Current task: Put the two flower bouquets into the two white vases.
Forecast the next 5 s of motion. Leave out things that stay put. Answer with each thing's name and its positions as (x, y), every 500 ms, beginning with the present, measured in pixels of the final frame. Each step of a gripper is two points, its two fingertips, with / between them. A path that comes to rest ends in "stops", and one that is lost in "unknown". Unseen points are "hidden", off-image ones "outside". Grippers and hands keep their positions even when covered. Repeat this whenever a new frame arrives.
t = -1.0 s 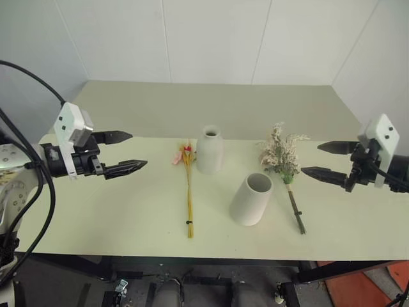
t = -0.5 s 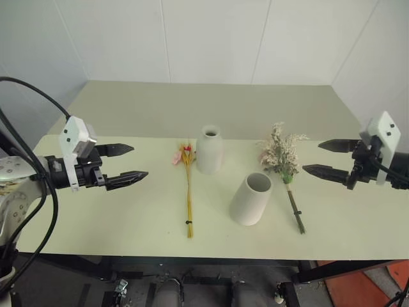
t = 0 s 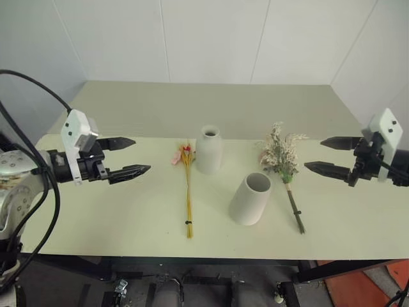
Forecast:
yellow wheat bouquet with red flowers: (188, 180) (188, 180) (188, 180) (184, 181) (166, 142) (152, 49) (204, 46) (219, 52) (222, 59) (212, 80) (212, 80)
left gripper: (136, 142)/(151, 166) (146, 136)/(158, 160) (181, 174)/(178, 178) (189, 179)/(183, 181) (174, 141)/(170, 143) (155, 38)/(159, 58) (208, 17)/(204, 44) (226, 34)/(224, 72) (230, 54)/(217, 91) (153, 126)/(168, 148) (158, 135)/(168, 164)
right gripper: (320, 143)/(304, 164) (316, 145)/(299, 162) (311, 137)/(296, 159) (314, 129)/(302, 155) (314, 129)/(302, 156) (313, 131)/(301, 157) (314, 132)/(300, 159) (318, 133)/(303, 160) (317, 135)/(301, 161) (315, 144)/(300, 167) (300, 160)/(288, 176)

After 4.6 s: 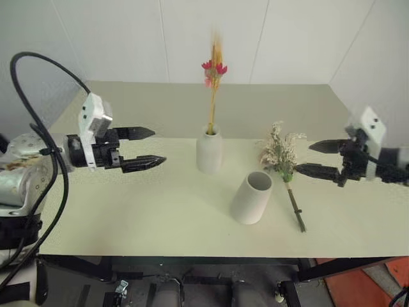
pink rose bouquet with dried foliage: (282, 165) (282, 164) (281, 164) (286, 142) (317, 62) (309, 58) (286, 77) (296, 105) (316, 141) stops
left gripper: (155, 133)/(167, 159) (159, 136)/(168, 165) (163, 138)/(169, 171) (161, 137)/(165, 171) (151, 135)/(151, 169) (149, 140)/(149, 173) (148, 141)/(148, 173) (151, 140)/(150, 173) (150, 140)/(149, 173) (146, 145)/(146, 177) (136, 151)/(137, 182)
right gripper: (309, 147)/(293, 168) (298, 164)/(286, 178) (287, 180)/(279, 188) (290, 165)/(286, 170) (297, 106)/(294, 108) (277, 101)/(273, 102) (254, 139)/(251, 142) (268, 166)/(260, 188) (292, 181)/(282, 209) (301, 187)/(300, 214) (320, 172)/(315, 202)

